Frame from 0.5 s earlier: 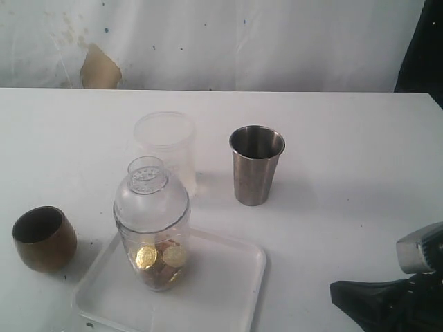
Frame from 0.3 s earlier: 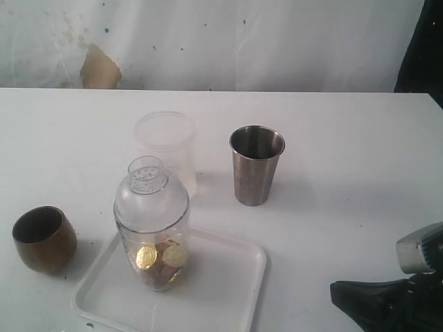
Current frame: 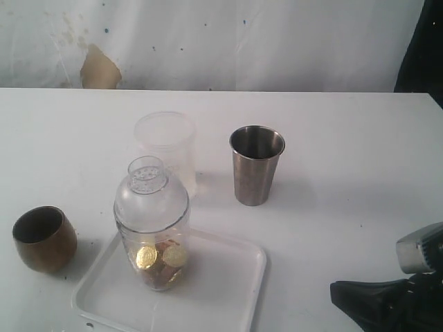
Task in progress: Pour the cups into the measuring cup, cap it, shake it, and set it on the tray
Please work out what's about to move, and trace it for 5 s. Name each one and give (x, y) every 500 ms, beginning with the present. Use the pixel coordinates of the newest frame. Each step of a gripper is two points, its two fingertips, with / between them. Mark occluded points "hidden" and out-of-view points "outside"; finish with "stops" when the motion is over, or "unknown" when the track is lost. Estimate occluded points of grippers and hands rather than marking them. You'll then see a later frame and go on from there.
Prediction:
robot's right gripper: (333, 292)/(334, 292) (333, 292)/(334, 292) (333, 292)/(334, 292) (333, 292)/(334, 292) (333, 292)/(334, 292) (339, 285)/(339, 285) (433, 256)/(433, 256) outside outside stops

